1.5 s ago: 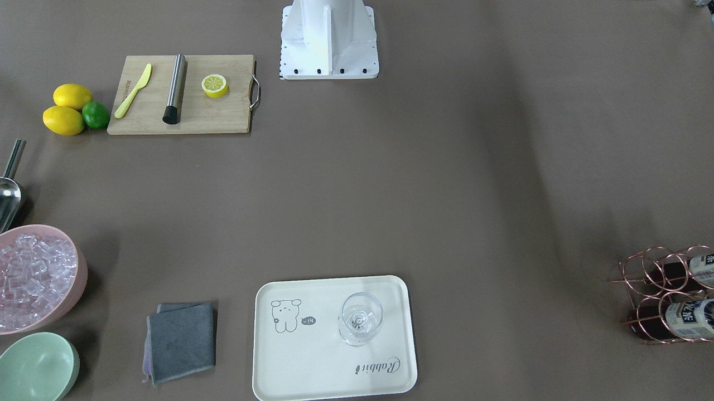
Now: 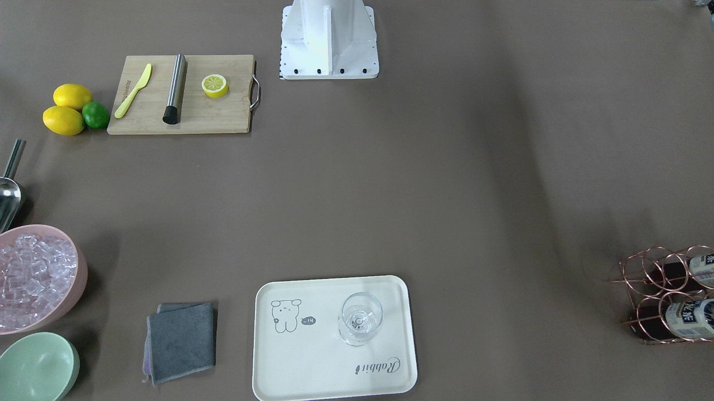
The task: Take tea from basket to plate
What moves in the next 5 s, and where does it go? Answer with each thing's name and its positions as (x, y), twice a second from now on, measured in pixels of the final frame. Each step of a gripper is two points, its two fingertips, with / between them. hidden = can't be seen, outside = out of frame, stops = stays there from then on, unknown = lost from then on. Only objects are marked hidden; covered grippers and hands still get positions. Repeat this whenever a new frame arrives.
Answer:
copper wire basket: (676, 295) (676, 295) (676, 295) (676, 295) (676, 295) (676, 295) (676, 295) (676, 295) (676, 297) (676, 299) (572, 247)
tea bottle with white cap: (681, 320) (681, 320) (681, 320) (681, 320) (681, 320) (681, 320) (681, 320) (681, 320) (682, 324) (683, 327) (565, 277)
tea bottle with white cap: (692, 272) (692, 272) (692, 272) (692, 272) (692, 272) (692, 272) (692, 272) (692, 272) (694, 274) (696, 276) (581, 222)
robot's left gripper: outside outside outside outside outside outside outside outside outside outside (681, 164)/(696, 173)
robot's right gripper: outside outside outside outside outside (65, 175)/(23, 218) (87, 157)/(48, 202) (123, 146)/(87, 191) (194, 132)/(170, 173) (228, 124)/(211, 167) (236, 117)/(220, 161)

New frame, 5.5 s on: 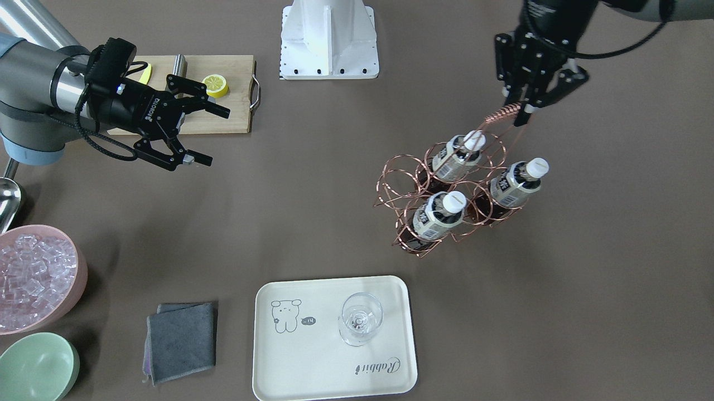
copper wire basket: (455, 188) (406, 167) (356, 146) (326, 137) stops
tea bottle with white cap: (433, 221) (377, 195) (321, 169) (286, 158) (277, 160) (278, 160) (278, 160) (277, 160) (275, 159) (273, 159) (264, 171)
tea bottle with white cap: (453, 162) (406, 143) (358, 125) (326, 117) (316, 118) stops
tea bottle with white cap: (510, 189) (457, 175) (404, 161) (369, 153) (358, 152) stops
robot's left gripper: (509, 121)/(520, 129) (387, 98)/(393, 106) (320, 80)/(322, 88) (305, 82)/(306, 90) stops
robot's right gripper: (229, 116)/(212, 160) (226, 118)/(209, 161) (220, 117)/(203, 160) (216, 118)/(199, 160) (227, 116)/(213, 157) (256, 109)/(247, 148) (269, 108)/(262, 147) (281, 113)/(276, 146) (283, 125)/(281, 139) (276, 131)/(274, 145) (277, 122)/(273, 137)

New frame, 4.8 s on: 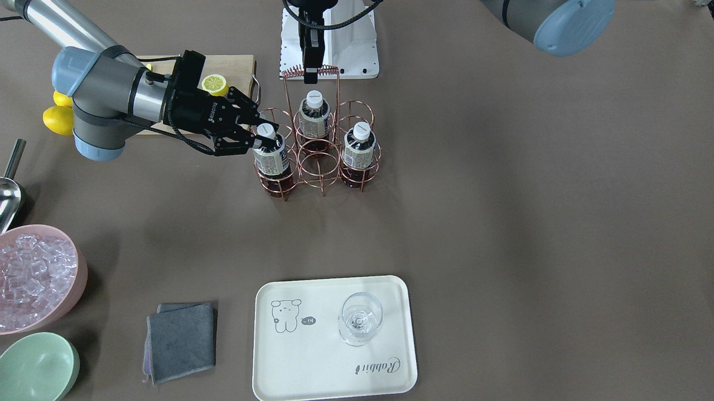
copper wire basket: (318, 140) (325, 140) (333, 139) (340, 138) (383, 135) (444, 144) (544, 190) (648, 279) (668, 304) (672, 316) (675, 327)
tea bottle with white cap: (272, 158) (250, 194) (229, 230) (207, 266) (227, 302) (253, 329) (283, 332) (290, 322) (292, 320) stops
tea bottle with white cap: (314, 121) (323, 121) (332, 121) (341, 120) (387, 118) (449, 126) (548, 170) (661, 254) (683, 276) (687, 286) (691, 296)
tea bottle with white cap: (358, 154) (368, 155) (377, 157) (387, 158) (426, 159) (486, 172) (587, 220) (690, 306) (709, 329) (710, 339) (712, 350)
robot's left gripper: (307, 80)/(309, 88) (310, 81)/(311, 89) (317, 80)/(319, 88) (354, 70)/(356, 79) (436, 69)/(438, 79) (553, 92)/(555, 103) (703, 165)/(709, 178) outside outside outside outside
robot's right gripper: (277, 127)/(274, 142) (270, 116)/(264, 132) (230, 141)/(218, 161) (210, 232)/(192, 254) (246, 300)/(226, 321) (292, 318)/(275, 335) (293, 318)/(276, 334) (299, 309)/(284, 325) (303, 303)/(288, 318) (304, 298)/(283, 319) (300, 282)/(258, 324)

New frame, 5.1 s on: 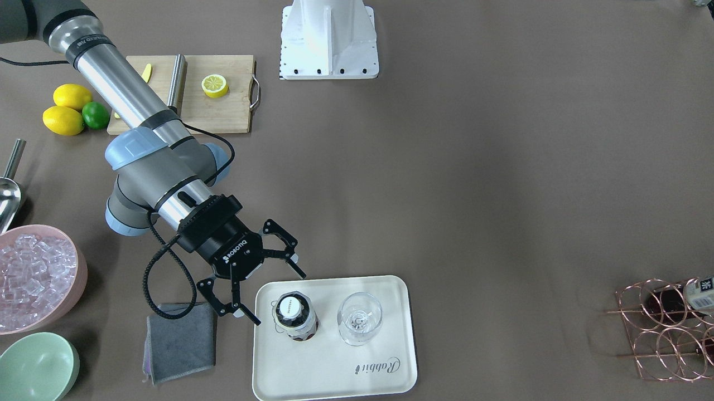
robot's left gripper: outside outside outside outside outside outside/(698, 94) outside/(686, 83) outside/(689, 78) outside/(691, 78) outside/(695, 77) outside/(701, 76)
robot's right gripper: (295, 284)/(252, 329) (251, 276)/(207, 330) (187, 258)/(140, 306) (103, 207)/(55, 234) (5, 189)/outside outside outside outside stops

